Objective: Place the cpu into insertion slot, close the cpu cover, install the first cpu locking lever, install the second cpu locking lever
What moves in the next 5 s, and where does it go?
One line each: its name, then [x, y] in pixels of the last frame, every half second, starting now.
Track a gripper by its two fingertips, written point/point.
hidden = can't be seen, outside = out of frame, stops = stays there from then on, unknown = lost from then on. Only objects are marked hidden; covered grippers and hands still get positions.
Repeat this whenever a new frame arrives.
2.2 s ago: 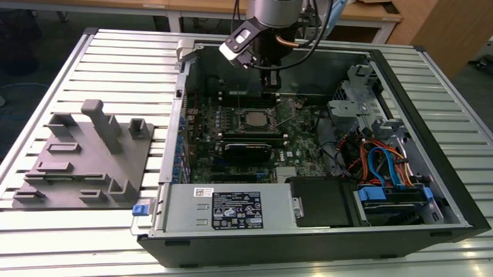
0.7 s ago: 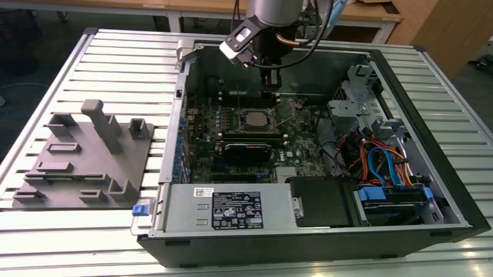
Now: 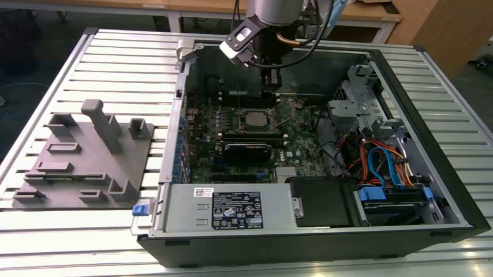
gripper: [265, 101]/[265, 101] [266, 101]/[266, 101] [267, 101]/[267, 101] [268, 101]/[268, 101] [268, 101]/[268, 101] [269, 102]/[269, 101] [272, 102]/[272, 101] [274, 102]/[274, 102] [275, 102]/[275, 102] [277, 102]/[277, 102] [280, 102]/[280, 102]

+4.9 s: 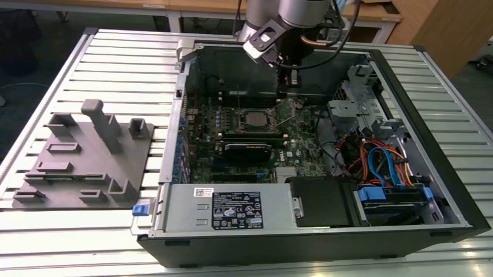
gripper: [279, 102]/[279, 102] [281, 103]/[281, 103] [283, 103]/[283, 103] [285, 103]/[285, 103] [285, 104]/[285, 103] [285, 104]/[285, 103] [286, 104]/[286, 103] [292, 104]/[291, 104] [296, 104]/[296, 104] [298, 105]/[298, 105] [299, 106]/[299, 106]

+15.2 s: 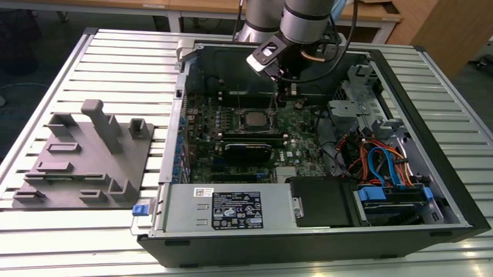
metal cpu socket cover: [270, 107] [262, 114] [257, 119] stops
gripper: [279, 109]/[279, 109] [278, 110]/[278, 110] [278, 110]/[278, 110] [276, 110]/[276, 110] [272, 112]/[272, 111] [267, 113]/[267, 113] [261, 114]/[261, 114] [254, 116]/[254, 116] [251, 117]/[251, 117] [249, 118]/[249, 118] [246, 119]/[246, 119]

